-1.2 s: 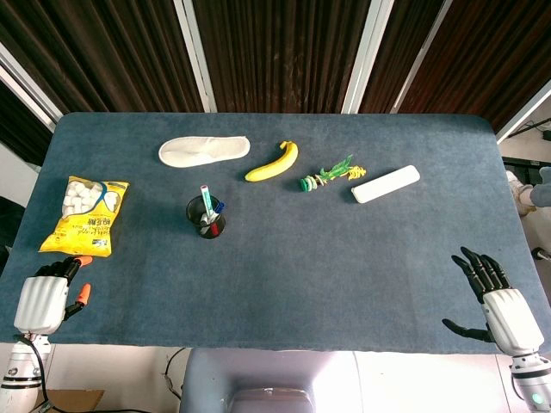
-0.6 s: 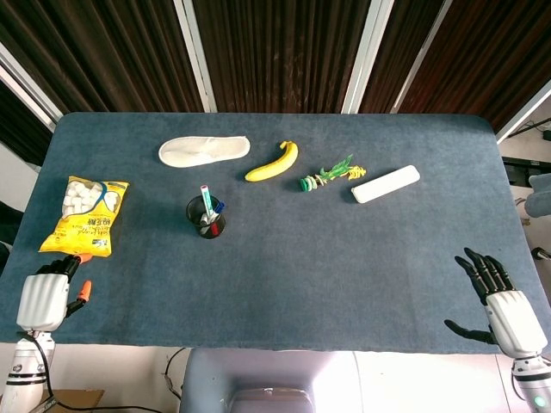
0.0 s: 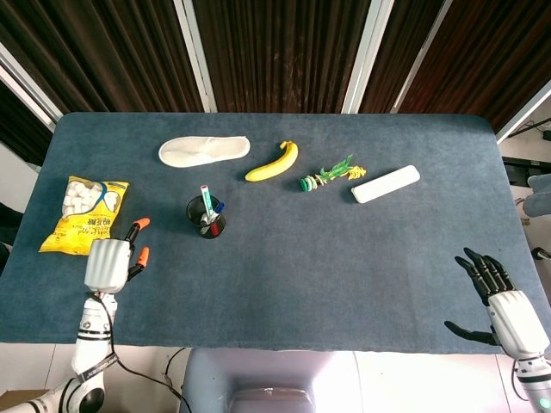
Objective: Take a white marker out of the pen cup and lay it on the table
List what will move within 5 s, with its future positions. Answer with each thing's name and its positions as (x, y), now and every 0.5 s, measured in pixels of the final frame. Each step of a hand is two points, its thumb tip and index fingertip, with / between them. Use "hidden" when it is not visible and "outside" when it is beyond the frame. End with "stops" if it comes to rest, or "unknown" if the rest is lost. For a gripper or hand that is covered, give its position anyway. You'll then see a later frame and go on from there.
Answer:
white marker with black cap: (207, 219) (207, 219) (207, 219) (207, 219) (207, 219) (207, 220) (202, 221) (180, 232) (188, 256) (212, 266) (208, 262)
left robot hand: (146, 248)/(148, 221) (182, 238)/(186, 214) (198, 231)/(201, 214) (203, 227)/(205, 214) (202, 226)/(205, 215) (203, 226)/(205, 216) (197, 230)/(198, 219) (172, 244)/(173, 232) (175, 266)/(177, 254) (199, 274)/(200, 263) (191, 269)/(192, 258)
right robot hand: (445, 323)/(455, 257) (449, 324)/(460, 257) (451, 324)/(466, 257) (453, 325)/(467, 258) (452, 326)/(467, 259) (453, 326)/(467, 259) (451, 327)/(465, 260) (448, 327)/(460, 261) stops

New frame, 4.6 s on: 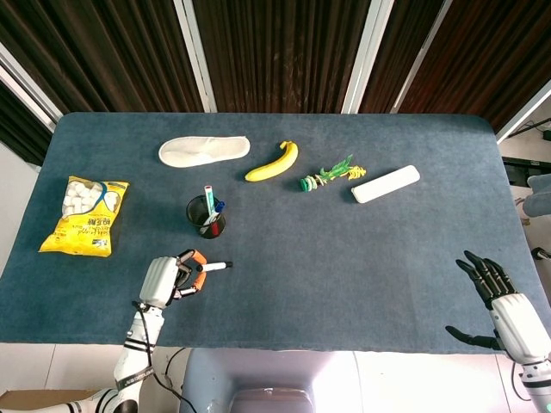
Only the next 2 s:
white marker with black cap: (215, 266) (206, 262) (191, 272) stops
left robot hand: (203, 273)/(204, 262) (188, 268)/(189, 257) (167, 270)/(173, 250) (145, 271)/(152, 244) (127, 272)/(135, 239)

